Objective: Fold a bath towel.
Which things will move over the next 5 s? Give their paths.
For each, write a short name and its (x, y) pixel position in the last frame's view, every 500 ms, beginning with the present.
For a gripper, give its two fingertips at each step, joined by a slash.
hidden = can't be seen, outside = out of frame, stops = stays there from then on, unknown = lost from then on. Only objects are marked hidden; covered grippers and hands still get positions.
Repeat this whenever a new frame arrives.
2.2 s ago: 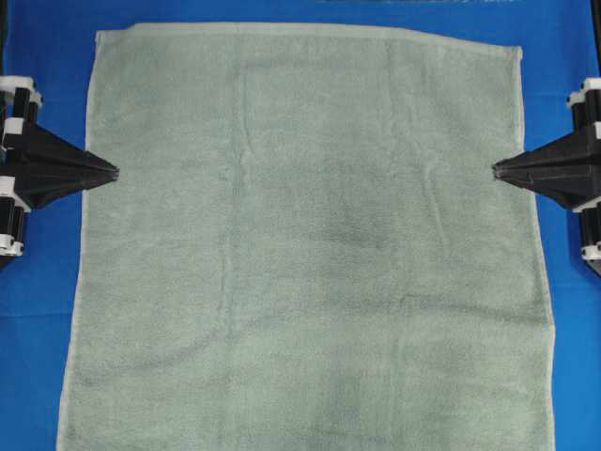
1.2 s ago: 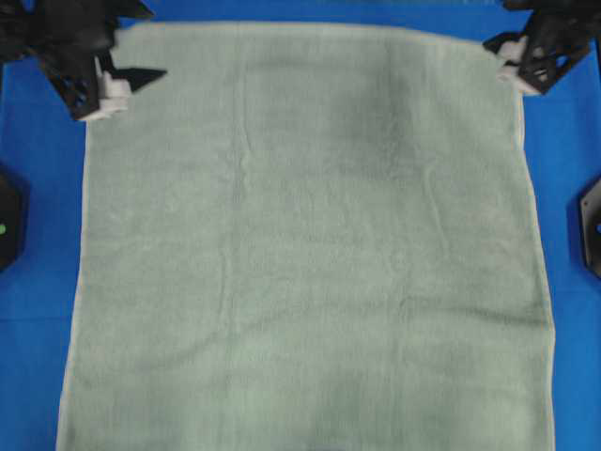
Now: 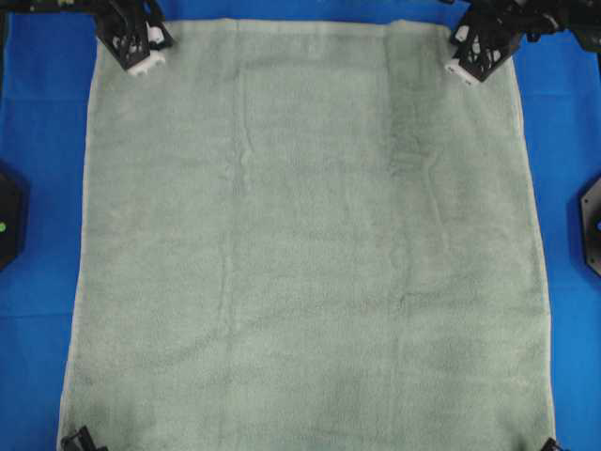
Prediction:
pale green bath towel: (306, 242) (306, 232) (306, 250) (306, 292) (304, 320) (303, 335) (303, 335) (303, 335) (303, 335) (300, 320) (296, 303)
robot's left gripper: (143, 17)/(155, 44) (141, 11)/(145, 20) (133, 23)/(137, 32) (118, 225)/(118, 235) (87, 397)/(84, 408) outside (105, 443)/outside (119, 335)/(104, 401) (117, 206)/(118, 263) (113, 219)/(117, 258) (94, 232)/(96, 246)
robot's right gripper: (445, 46)/(456, 30) (459, 28)/(470, 12) (475, 32)/(488, 15) (470, 233)/(477, 215) (474, 399)/(479, 377) outside/(468, 434) outside/(470, 419) (468, 343)/(500, 289) (475, 250)/(504, 203) (465, 251)/(491, 211) (468, 237)/(481, 218)

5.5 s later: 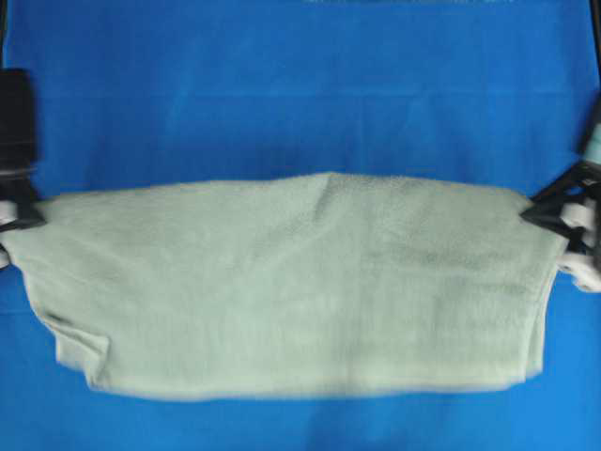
pale green bath towel: (292, 286) (292, 243) (303, 220) (362, 272) (348, 250) (318, 236) (314, 235) (314, 235) (314, 235) (313, 235) (307, 239)
robot's left gripper: (55, 208)/(55, 221) (23, 239)/(19, 253) (99, 331)/(93, 348) outside (160, 375)/(155, 391) (114, 271)/(115, 281) (108, 253)/(115, 286) (104, 232)/(105, 288) (101, 221)/(102, 277) stops
robot's right gripper: (498, 210)/(512, 186) (513, 112)/(535, 87) (475, 3)/outside (579, 50)/outside (482, 17)/outside (363, 24)/(377, 4) (351, 23)/outside (404, 47)/(445, 2) (436, 81)/(478, 42) (434, 93)/(471, 60) (446, 87)/(465, 71)

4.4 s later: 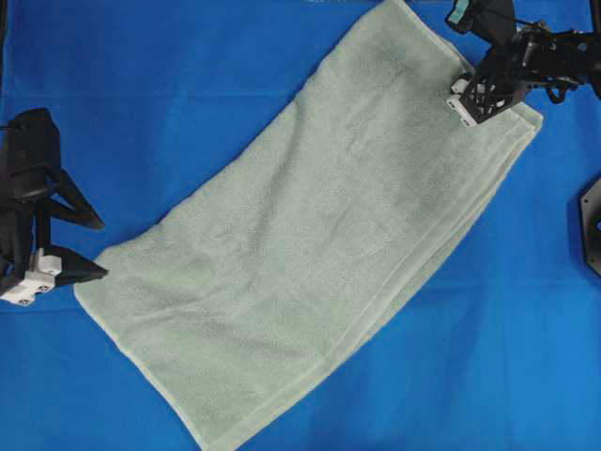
pale green bath towel: (314, 235) (313, 235) (286, 254) (260, 273) (260, 273) (260, 273) (260, 273) (260, 273) (260, 273) (269, 266) (312, 231)
robot's left gripper: (101, 220)/(102, 277) (101, 220)/(101, 277) (101, 220)/(101, 277) (102, 219)/(101, 278) (103, 220)/(101, 279) (107, 245)/(86, 312) (106, 342)/(57, 393) (183, 368)/(141, 414) (182, 362)/(162, 385) (169, 364)/(158, 375) (336, 195)/(323, 204)
robot's right gripper: (434, 94)/(473, 59) (442, 90)/(460, 74) (376, 145)/(393, 124) (286, 266)/(300, 243) (276, 267)/(291, 244) (275, 268)/(309, 214) (358, 207)/(397, 158) (377, 200)/(416, 152) (380, 214)/(417, 165) (387, 229)/(422, 176) (448, 241)/(479, 186)

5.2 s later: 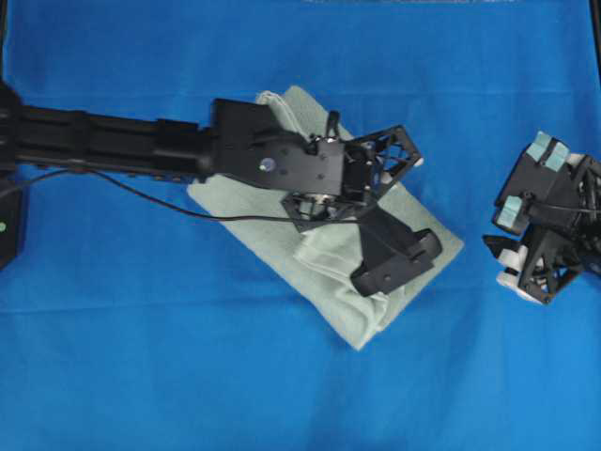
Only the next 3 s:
robot's left gripper: (374, 188)/(361, 196) (397, 192)/(384, 205) (407, 161)/(379, 215) (351, 163)/(334, 231) (212, 138)/(207, 215) (68, 140)/(58, 214) (55, 150)/(45, 221)
robot's right gripper: (459, 238)/(491, 183) (463, 233)/(494, 178) (461, 233)/(493, 179) (448, 227)/(478, 169) (446, 200)/(477, 137) (484, 167)/(511, 100) (502, 171)/(523, 107)

